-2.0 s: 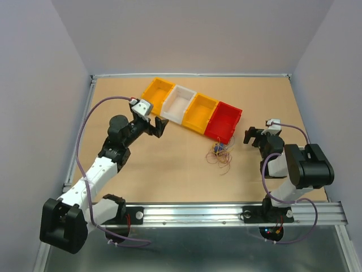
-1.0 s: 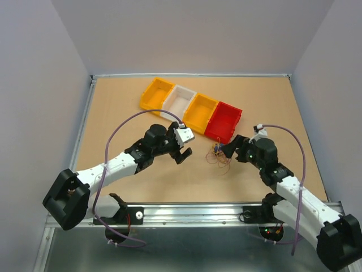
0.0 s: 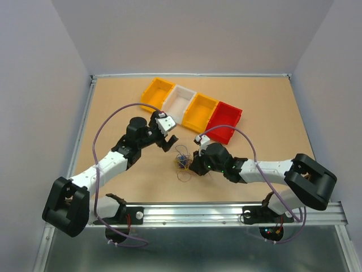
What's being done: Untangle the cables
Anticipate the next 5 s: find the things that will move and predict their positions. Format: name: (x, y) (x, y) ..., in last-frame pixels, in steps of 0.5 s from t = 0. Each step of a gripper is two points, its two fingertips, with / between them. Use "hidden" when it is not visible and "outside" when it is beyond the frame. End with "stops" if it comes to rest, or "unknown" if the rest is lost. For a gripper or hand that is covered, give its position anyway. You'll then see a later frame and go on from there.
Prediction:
blue cable: (182, 156) (183, 156) (183, 156) (183, 157) (181, 151) (176, 140) (171, 134) (169, 133) (159, 115) (144, 87) (136, 70)
orange cable: (183, 164) (184, 163) (184, 163) (183, 163) (186, 159) (188, 151) (187, 143) (186, 142) (185, 144) (184, 147) (183, 150)
red cable: (186, 169) (186, 169) (186, 169) (185, 169) (187, 165) (190, 154) (191, 144) (190, 142) (188, 143) (185, 144) (183, 146)
blue, purple and yellow cable bundle: (183, 162) (183, 160) (183, 160) (183, 161) (184, 157) (184, 151) (181, 145) (181, 144) (181, 147) (182, 151) (183, 155)
robot's left gripper: (168, 123)/(178, 139) (171, 138)/(174, 157) (170, 135)/(176, 151) (179, 133)/(184, 148) (179, 144)/(179, 144) (150, 108)/(150, 108) (152, 112)/(152, 112) (162, 119)/(162, 119) (158, 92)/(158, 92) (111, 18)/(111, 18) (127, 33)/(127, 33)
robot's right gripper: (189, 168)/(189, 168) (186, 165)/(194, 160) (186, 166)/(196, 159) (185, 172)/(195, 164) (190, 165)/(190, 165) (220, 147)/(220, 147) (214, 152)/(230, 149) (176, 146)/(189, 134) (165, 133)/(166, 131) (188, 148)/(189, 148) (203, 146)/(206, 145)

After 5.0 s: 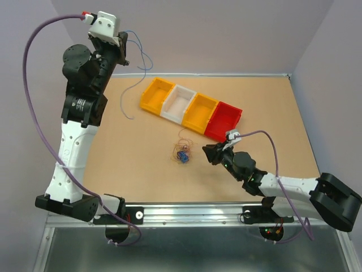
blue cable: (136, 70) (158, 63) (154, 85) (153, 86) (152, 106) (152, 105) (153, 106) (153, 106) (153, 104) (155, 98) (156, 95)
robot's left gripper: (127, 33)/(127, 33) (143, 42)/(143, 42) (149, 60)/(149, 60) (145, 59)/(145, 59) (147, 89)/(147, 89) (153, 85)/(153, 85) (145, 88)/(155, 95) (146, 110)/(155, 118) (153, 115)/(153, 115) (151, 94)/(151, 94) (154, 101)/(158, 105)
robot's right gripper: (203, 146)/(206, 145) (205, 150)/(214, 146) (206, 151)/(215, 147) (206, 152)/(215, 148) (205, 153)/(215, 149) (204, 157)/(214, 153) (203, 158)/(214, 153) (200, 159)/(213, 153) stops

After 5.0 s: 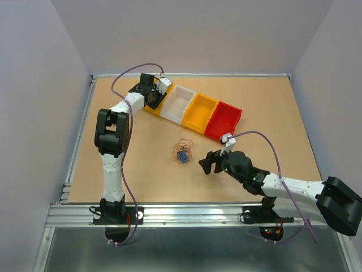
orange cable: (183, 150) (183, 150) (182, 150) (182, 150) (182, 151) (182, 151) (182, 151) (179, 144) (161, 124) (171, 138) (186, 148)
red cable: (183, 146) (183, 146) (183, 147) (183, 148) (183, 150) (183, 150) (183, 149) (180, 145) (163, 127) (172, 143) (184, 174)
blue, purple and yellow cable bundle: (183, 155) (183, 155) (182, 155) (181, 156) (182, 158) (182, 158) (182, 157) (181, 150) (164, 127) (172, 143) (193, 160)
robot's left gripper: (154, 101)/(158, 105) (157, 96)/(168, 108) (174, 126)/(180, 137) (178, 139)/(182, 149) (180, 141)/(183, 151) (180, 137)/(184, 148) (185, 150)/(185, 150) (185, 140)/(185, 140) (158, 107)/(158, 107) (169, 119)/(169, 119) (183, 132)/(183, 132)
robot's right gripper: (199, 160)/(212, 155) (192, 160)/(204, 154) (186, 156)/(190, 153) (186, 155)/(187, 154) (185, 156)/(188, 154) (187, 156)/(190, 154) (184, 159)/(193, 151) (181, 158)/(189, 152) (205, 152)/(205, 152) (195, 158)/(208, 148) (171, 149)/(179, 140)

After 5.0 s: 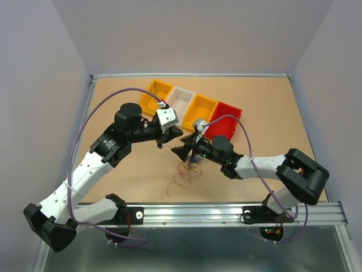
orange cable: (187, 148) (178, 66) (178, 81) (180, 84) (181, 88) (182, 92) (183, 86) (177, 98) (172, 97) (173, 100) (175, 104)
robot's left gripper: (183, 132)/(183, 132) (156, 54)/(156, 54) (171, 53)/(171, 53) (172, 64)/(172, 64) (179, 78)/(179, 78) (181, 80)/(181, 80) (183, 67)/(183, 67) (177, 84)/(177, 84) (165, 83)/(165, 83) (167, 85)/(167, 85) (175, 97)/(175, 97)
robot's right gripper: (171, 149)/(179, 140) (188, 160)/(188, 160) (198, 156)/(199, 155) (202, 156)/(204, 154) stops

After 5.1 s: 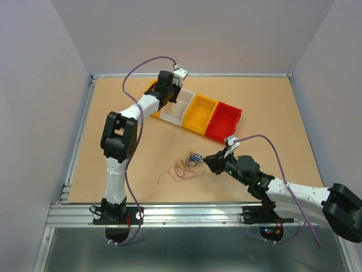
robot's left gripper: (175, 95)/(175, 95) (170, 95)/(179, 101) (173, 92)/(181, 101) (189, 109)/(194, 119) (191, 109)/(195, 119) (191, 110)/(193, 115) (186, 104)/(191, 113) (176, 100)/(183, 112) (183, 103)/(188, 117) (189, 107)/(191, 117) (190, 111)/(190, 111)

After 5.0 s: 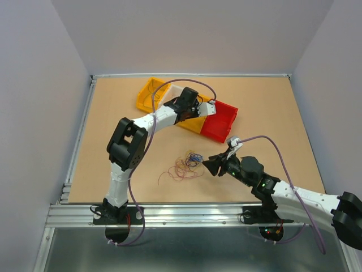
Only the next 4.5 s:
red cable: (180, 171) (180, 171) (180, 171) (180, 171) (180, 171) (180, 171) (182, 169) (186, 166) (185, 164) (190, 159)
blue, purple and yellow cable bundle: (193, 159) (193, 159) (193, 159) (192, 160) (191, 160) (191, 154) (193, 150) (197, 147) (199, 147) (222, 138)
robot's left gripper: (189, 111)/(189, 111) (177, 94)/(177, 94) (175, 103)/(177, 106) (169, 86)/(179, 100) (175, 129)/(182, 144) (179, 138)/(183, 155) (181, 139)/(183, 157) (182, 141)/(184, 159) (188, 142)/(189, 148) (186, 140)/(186, 140)
robot's right gripper: (203, 161)/(208, 157) (203, 161)/(208, 157) (201, 165)/(208, 160) (196, 165)/(203, 161) (193, 160)/(193, 160) (195, 148)/(195, 148) (200, 147)/(200, 147) (204, 144)/(204, 144) (207, 143)/(207, 143) (229, 137)/(229, 137)

